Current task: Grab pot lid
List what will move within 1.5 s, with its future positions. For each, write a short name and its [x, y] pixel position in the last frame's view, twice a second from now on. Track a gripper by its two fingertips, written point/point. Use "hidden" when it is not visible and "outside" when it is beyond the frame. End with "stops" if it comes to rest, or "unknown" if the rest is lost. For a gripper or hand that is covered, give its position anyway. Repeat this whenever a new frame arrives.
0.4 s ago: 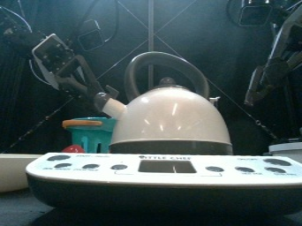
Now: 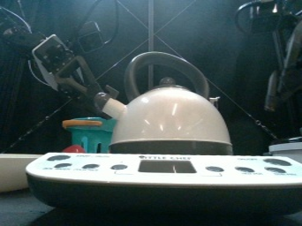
white pot: [290, 154] [290, 154] [290, 154] [284, 153]
left gripper: [109, 116]/[113, 112] [106, 123]/[110, 120] stops

